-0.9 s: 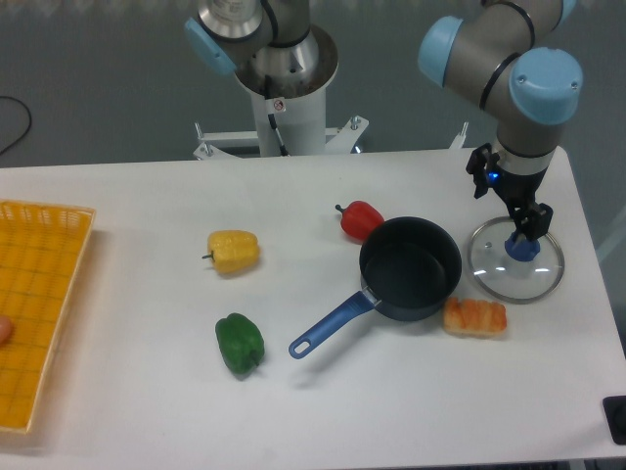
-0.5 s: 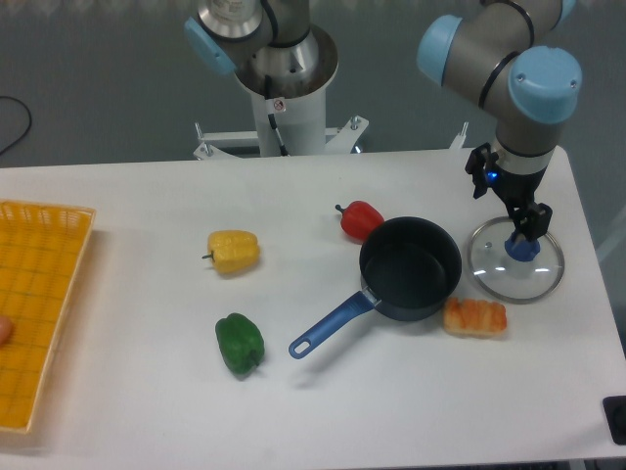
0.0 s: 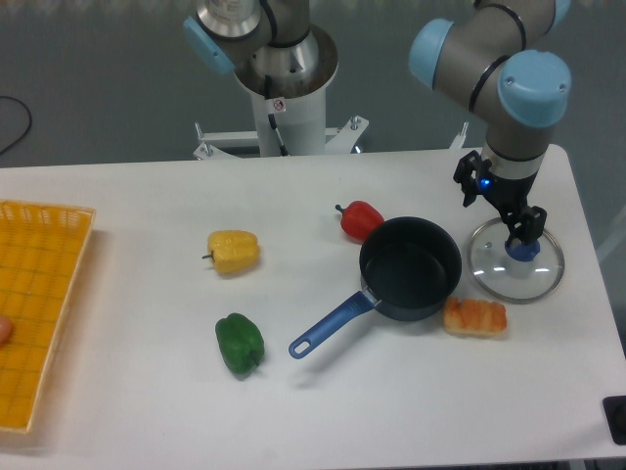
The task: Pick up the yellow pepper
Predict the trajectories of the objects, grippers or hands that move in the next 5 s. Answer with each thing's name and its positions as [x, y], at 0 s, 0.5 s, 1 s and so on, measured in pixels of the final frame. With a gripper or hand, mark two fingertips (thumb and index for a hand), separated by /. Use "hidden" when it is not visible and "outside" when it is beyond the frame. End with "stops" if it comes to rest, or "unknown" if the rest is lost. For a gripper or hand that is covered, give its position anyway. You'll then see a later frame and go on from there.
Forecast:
dark saucepan with blue handle: [400, 276] [400, 276] [400, 276] [400, 276] [400, 276] [400, 276] [400, 276] [398, 277] [383, 301] [341, 398] [271, 417]
human hand: outside outside outside outside outside outside outside [345, 343]/[327, 314] [350, 352]/[332, 338] outside outside
gripper: [510, 242]/[469, 205] [497, 255]/[446, 227] [456, 274]/[407, 245] [390, 291]/[351, 254] [305, 291]/[278, 249] [262, 291]/[241, 249] [243, 269]/[225, 227] [241, 270]/[224, 230] [247, 272]/[231, 232] [239, 267]/[224, 228] [237, 265]/[223, 226]

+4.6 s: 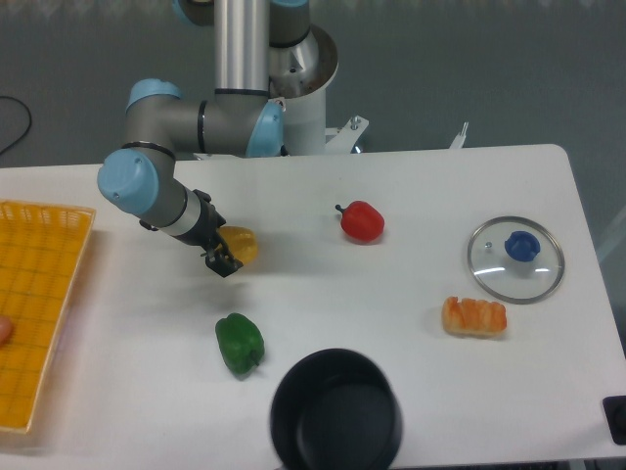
yellow bell pepper: [233, 247] [235, 250] [238, 252] [240, 255] [240, 255] [240, 255] [240, 255] [240, 255] [242, 255] [254, 260] [276, 267]
dark saucepan with blue handle: [332, 419] [254, 416] [176, 413] [115, 411] [114, 407] [113, 404] [118, 405] [119, 405] [119, 405] [118, 400] [135, 374]
gripper: [240, 266]/[225, 226] [238, 268]/[223, 228] [242, 267]/[227, 227] [250, 270]/[234, 230] [246, 264]/[230, 224] [245, 266]/[229, 226] [245, 267]/[228, 227] [247, 271]/[230, 232] [248, 266]/[236, 238] [259, 266]/[246, 241] [292, 273]/[273, 248]

